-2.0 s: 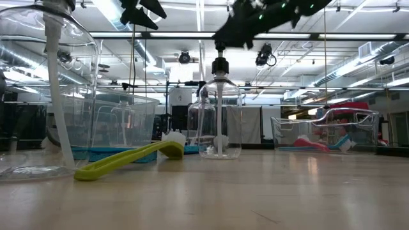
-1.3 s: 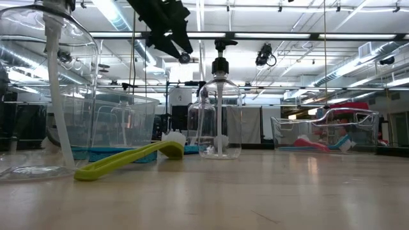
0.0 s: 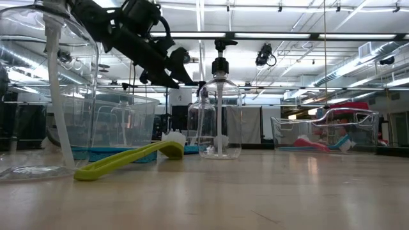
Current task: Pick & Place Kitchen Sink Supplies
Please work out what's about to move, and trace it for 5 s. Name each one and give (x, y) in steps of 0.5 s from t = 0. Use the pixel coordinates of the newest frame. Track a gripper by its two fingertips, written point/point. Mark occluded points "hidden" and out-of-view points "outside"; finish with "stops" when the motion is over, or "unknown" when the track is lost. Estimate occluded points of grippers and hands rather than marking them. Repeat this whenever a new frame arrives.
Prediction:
clear soap dispenser with black pump: (201, 119) (201, 119) (201, 119) (201, 119) (201, 119) (201, 119) (200, 119) (199, 106) (198, 84) (183, 64) (159, 52)
robot's left gripper: (180, 88)/(193, 84) (191, 94)/(204, 89) (195, 97)/(208, 93) (198, 98)/(211, 93) (196, 96)/(209, 91) (199, 95)/(210, 91) (201, 96)/(207, 93) (202, 92)/(208, 90) (202, 62)/(208, 59) (182, 33)/(187, 30) (159, 27)/(165, 25)

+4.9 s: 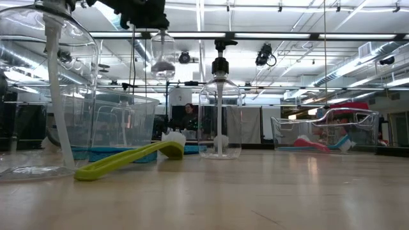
clear soap dispenser with black pump: (163, 50) (145, 59) (137, 73) (135, 88) (132, 102) (129, 113) (126, 117) stops
robot's left gripper: (163, 26)/(169, 24) (150, 37)/(157, 37) (144, 47)/(151, 48) (143, 65)/(149, 65) (138, 80)/(145, 79) (138, 84)/(147, 83) (137, 82)/(152, 81) (148, 52)/(163, 49) (165, 30)/(176, 20) (175, 14)/outside (173, 12)/outside
robot's right gripper: outside outside outside outside outside outside outside outside outside/(248, 0) outside/(251, 15) (257, 9)/(248, 28)

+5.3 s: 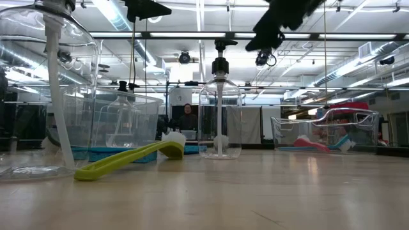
clear soap dispenser with black pump: (220, 107) (220, 107) (220, 107) (220, 107) (220, 107) (220, 107) (220, 107) (219, 105) (213, 95) (207, 78) (201, 61)
robot's right gripper: (254, 33)/(247, 50) (241, 49)/(237, 63) (235, 59)/(232, 70) (224, 61)/(223, 72) (223, 59)/(221, 70) (223, 54)/(220, 67) (208, 60)/(207, 72) (207, 62)/(206, 71) (203, 49)/(203, 57) (183, 33)/(183, 38) (187, 28)/(188, 34)

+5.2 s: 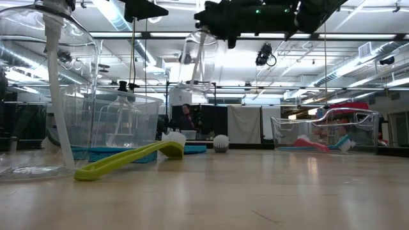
clear soap dispenser with black pump: (199, 54) (213, 42) (212, 52) (202, 79) (188, 83) (176, 93) (164, 106) (155, 116) stops
robot's left gripper: (169, 12)/outside (172, 17)/(181, 0) (170, 30)/(178, 16) (169, 33)/(178, 20) (169, 33)/(178, 20) (165, 27)/(173, 12) (154, 15)/outside stops
robot's right gripper: (196, 17)/(197, 24) (211, 6)/(212, 13) (207, 18)/(209, 24) (196, 46)/(199, 50) (182, 49)/(184, 54) (176, 49)/(177, 53) (153, 55)/(156, 60) (145, 77)/(148, 81) (145, 82)/(150, 88) (147, 67)/(155, 76) (158, 67)/(164, 77)

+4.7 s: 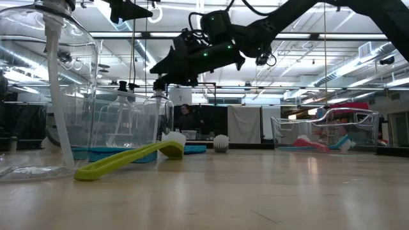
clear soap dispenser with black pump: (157, 117) (157, 117) (157, 117) (157, 117) (157, 117) (157, 117) (157, 117) (159, 111) (162, 103) (165, 95) (158, 49)
robot's left gripper: (154, 15)/outside (154, 15)/outside (153, 18)/(161, 3) (151, 30)/(158, 18) (145, 60)/(150, 51) (151, 83)/(158, 78) (157, 89)/(164, 85) (164, 93)/(171, 89) (165, 92)/(169, 90) (172, 72)/(175, 69) (166, 29)/(168, 25)
robot's right gripper: (151, 69)/(159, 79) (172, 67)/(176, 76) (214, 69)/(214, 76) (244, 41)/(243, 51) (253, 8)/(253, 19) (252, 0)/(252, 13) outside/(251, 12) outside/(251, 12) outside/(250, 10) outside/(249, 10) outside/(247, 6)

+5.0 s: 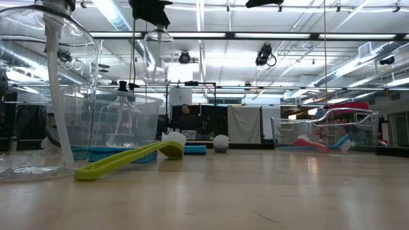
clear soap dispenser with black pump: (158, 49) (134, 34) (106, 30) (88, 39) (84, 67) (81, 79) (83, 89) (85, 102) (88, 117) (81, 119) (80, 119)
robot's left gripper: (166, 29)/(168, 25) (142, 14)/(144, 11) outside (92, 16)/(96, 14) (94, 45)/(98, 46) (95, 60)/(101, 61) (98, 67)/(105, 68) (110, 77)/(117, 78) (111, 80)/(119, 81) (114, 78)/(122, 78) (126, 67)/(136, 64)
robot's right gripper: outside/(247, 6) outside/(244, 2) outside stops

